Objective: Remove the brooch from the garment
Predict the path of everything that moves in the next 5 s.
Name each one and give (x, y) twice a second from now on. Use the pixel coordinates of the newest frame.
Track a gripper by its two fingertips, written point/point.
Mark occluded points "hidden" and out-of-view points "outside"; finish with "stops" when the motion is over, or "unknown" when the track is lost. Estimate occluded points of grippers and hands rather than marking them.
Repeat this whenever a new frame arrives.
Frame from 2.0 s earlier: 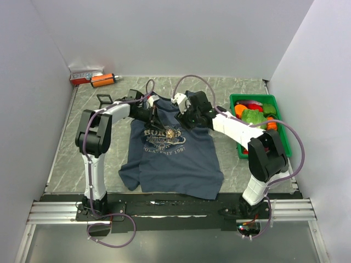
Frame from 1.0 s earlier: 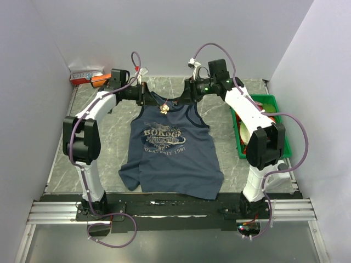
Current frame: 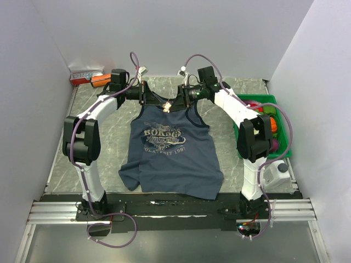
robot's left gripper: (163, 104)/(163, 104) (163, 104)/(163, 104) (163, 104)/(163, 104) (163, 104)/(163, 104) (162, 90)/(164, 90) (166, 99)/(167, 100) (168, 103)/(169, 104) (169, 97)/(169, 99) (168, 96)/(169, 98) (169, 100)/(170, 102) (166, 96)/(168, 100)

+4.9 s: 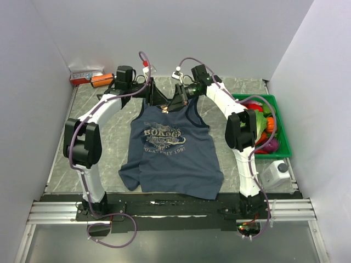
robot's left gripper: (168, 100)/(169, 103) (159, 87)/(163, 93) (162, 92)/(164, 98) (170, 99)/(172, 105) (169, 103)/(170, 108) (169, 105)/(169, 107) (168, 106)/(168, 108) (167, 105)/(168, 107) (166, 104)/(167, 104) (166, 102)/(167, 105) (159, 89)/(162, 96)

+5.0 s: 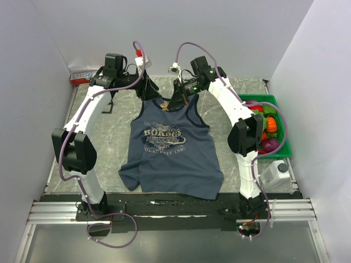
gold brooch: (165, 106) (165, 106) (165, 106) (165, 105) (164, 105) (135, 106) (100, 106) (102, 106) (104, 106) stops
robot's left gripper: (159, 89)/(162, 96) (162, 98)/(164, 104) (164, 105)/(165, 108) (162, 104)/(163, 107) (163, 105)/(163, 105) (134, 106)/(134, 106) (100, 106)/(100, 106) (99, 102)/(99, 102) (101, 103)/(101, 103) (102, 104)/(102, 104) (103, 104)/(106, 106)
robot's right gripper: (167, 108)/(167, 108) (167, 108)/(167, 108) (167, 108)/(167, 108) (167, 108)/(167, 108) (167, 108)/(167, 108) (180, 109)/(185, 103) (178, 110)/(185, 100) (178, 111)/(185, 100) stops

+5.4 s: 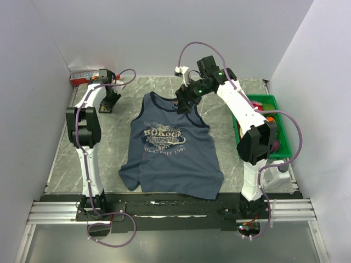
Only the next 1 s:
robot's left gripper: (102, 106)/(109, 110) (102, 69)/(120, 74) (76, 37)/(97, 37)
robot's right gripper: (178, 113)/(185, 102) (186, 78)/(201, 68) (218, 34)/(244, 32)

